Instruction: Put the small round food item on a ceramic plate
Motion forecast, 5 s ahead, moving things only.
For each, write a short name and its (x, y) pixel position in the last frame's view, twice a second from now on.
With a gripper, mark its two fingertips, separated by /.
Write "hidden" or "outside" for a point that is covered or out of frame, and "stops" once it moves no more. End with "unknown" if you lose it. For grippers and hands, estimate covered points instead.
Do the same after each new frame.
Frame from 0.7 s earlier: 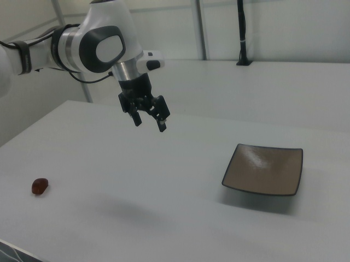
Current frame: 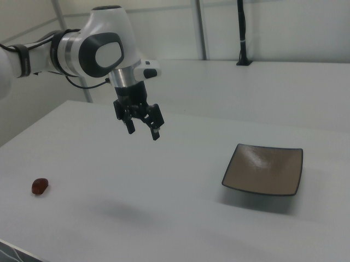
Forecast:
small reddish-brown food item: (40, 186) (40, 186) (40, 186) (40, 186) (40, 186) (40, 186) (41, 186) (48, 183) (69, 173) (90, 162) (140, 157)
gripper: (158, 139)/(136, 133) (141, 141)/(119, 135) (100, 137)/(76, 132) (70, 146)/(46, 144) (58, 162)/(34, 160) (56, 176)/(32, 174) (56, 183)/(33, 182) (48, 185)/(42, 185) (51, 181)/(48, 181) (87, 163)/(84, 164) (142, 148)/(140, 149)

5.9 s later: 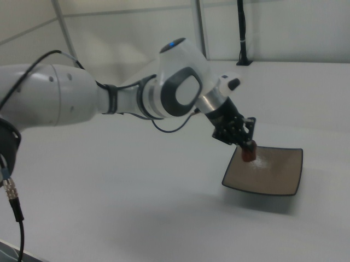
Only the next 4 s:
small reddish-brown food item: (249, 151) (250, 156) (252, 161) (258, 167) (264, 171) stops
gripper: (252, 150)/(249, 151) (264, 161)/(261, 161) (263, 160)/(259, 158) (271, 168)/(249, 156) (272, 168)/(249, 156) (255, 165)/(231, 154) (202, 150)/(178, 140) (156, 131)/(134, 125) (150, 135)/(128, 130)

